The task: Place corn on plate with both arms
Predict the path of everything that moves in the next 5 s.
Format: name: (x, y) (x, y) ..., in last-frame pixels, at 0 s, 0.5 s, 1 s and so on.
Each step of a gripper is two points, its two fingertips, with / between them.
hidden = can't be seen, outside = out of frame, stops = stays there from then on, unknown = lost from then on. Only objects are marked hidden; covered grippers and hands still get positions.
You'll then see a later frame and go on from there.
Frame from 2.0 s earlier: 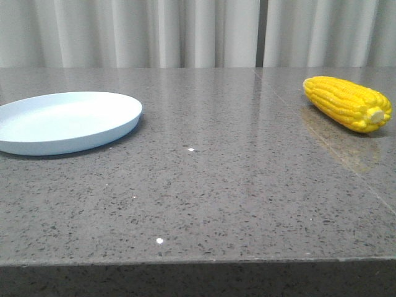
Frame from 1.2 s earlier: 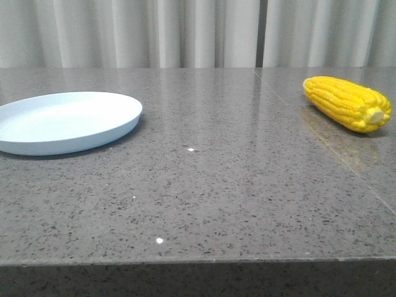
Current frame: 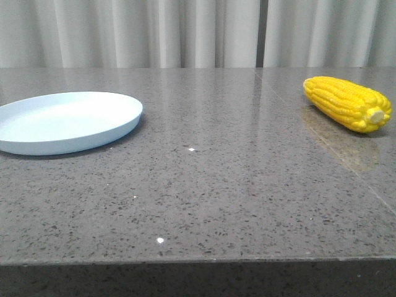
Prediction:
light blue plate: (63, 123) (63, 123) (63, 123) (63, 123) (63, 123) (72, 123) (114, 91) (154, 98) (170, 124) stops
robot's left gripper: outside outside outside outside outside/(7, 89) outside/(12, 116) (39, 67)/(40, 66) (104, 95)/(105, 95) (55, 64)/(84, 57) outside outside

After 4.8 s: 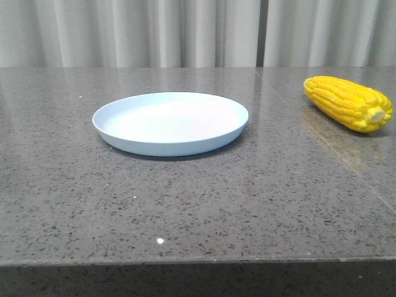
yellow corn cob: (348, 103) (348, 103) (348, 103) (348, 103) (349, 97) (351, 81) (337, 55) (227, 66) (174, 102) (172, 111) (172, 111)
robot's right gripper: outside outside outside outside (337, 62)/(387, 68) (326, 102)/(359, 106) (320, 51)/(350, 56) (181, 57)/(215, 61) (159, 106)/(192, 108) (165, 55)/(211, 64) (332, 7)/(332, 7)

